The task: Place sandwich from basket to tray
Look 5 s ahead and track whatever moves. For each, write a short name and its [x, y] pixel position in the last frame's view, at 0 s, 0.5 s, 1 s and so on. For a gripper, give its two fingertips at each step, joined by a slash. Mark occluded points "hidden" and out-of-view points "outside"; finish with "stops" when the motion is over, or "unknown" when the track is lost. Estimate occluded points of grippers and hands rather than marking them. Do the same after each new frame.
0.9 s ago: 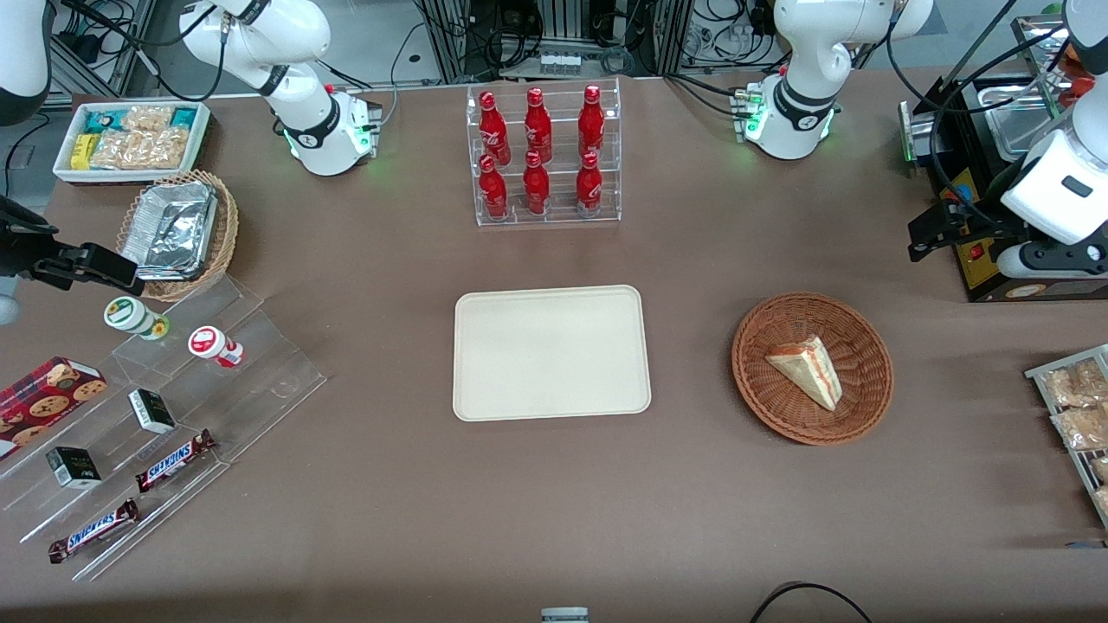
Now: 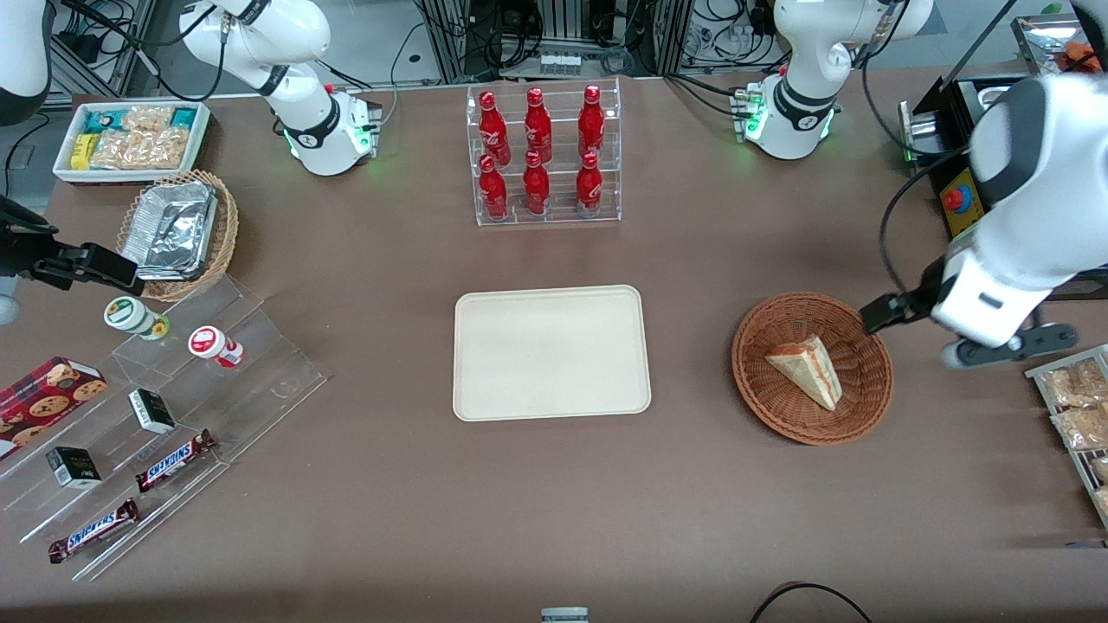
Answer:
triangular sandwich: [809, 370] [809, 370] [809, 370] [809, 370] [809, 370] [809, 370] [809, 370] [810, 369] [806, 364] [716, 364] [613, 354]
gripper: [871, 326]/[933, 314] [814, 357]/[859, 329] [799, 355]/[838, 325] [797, 357]/[832, 327] [804, 365]/[836, 335] [800, 369]/[831, 338] [792, 372]/[822, 343] [799, 362]/[811, 351] [811, 352]/[818, 346] [706, 339]/[714, 336] [600, 329]/[609, 328]

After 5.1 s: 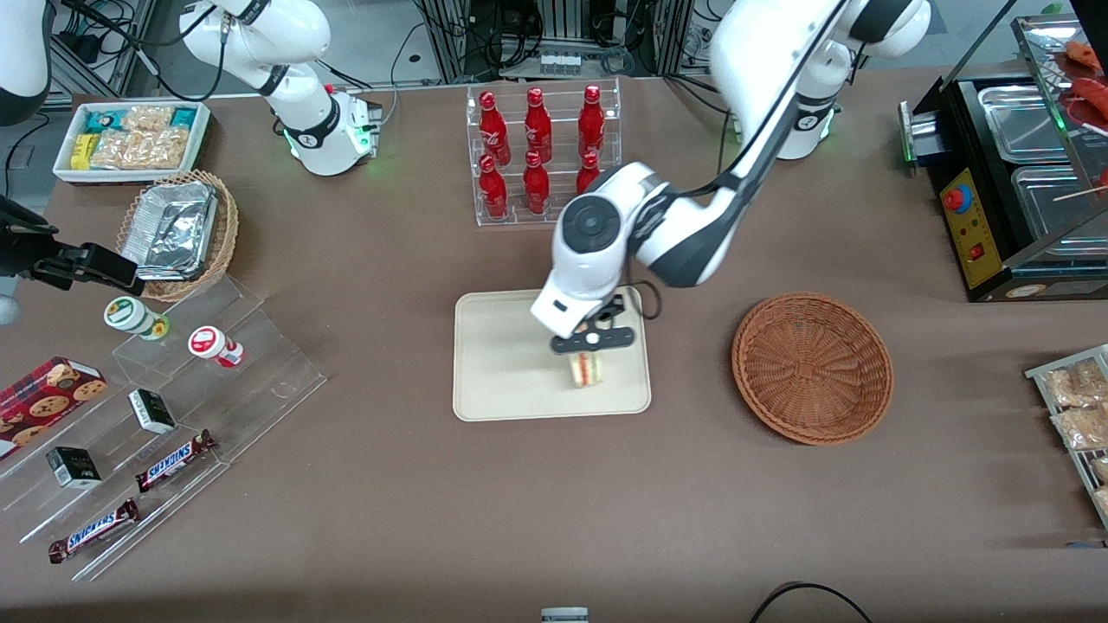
triangular sandwich: [583, 351] [569, 351] [555, 351] stops
gripper: [577, 327]/[585, 326] [542, 329]/[550, 329] [547, 334]/[554, 333] [533, 334]/[564, 334] [528, 341]/[579, 333] [625, 347]/[677, 325] [750, 329]/[810, 309] [862, 271]/[928, 256] [898, 230]/[967, 221] [903, 240]/[973, 235] [913, 245]/[987, 245]

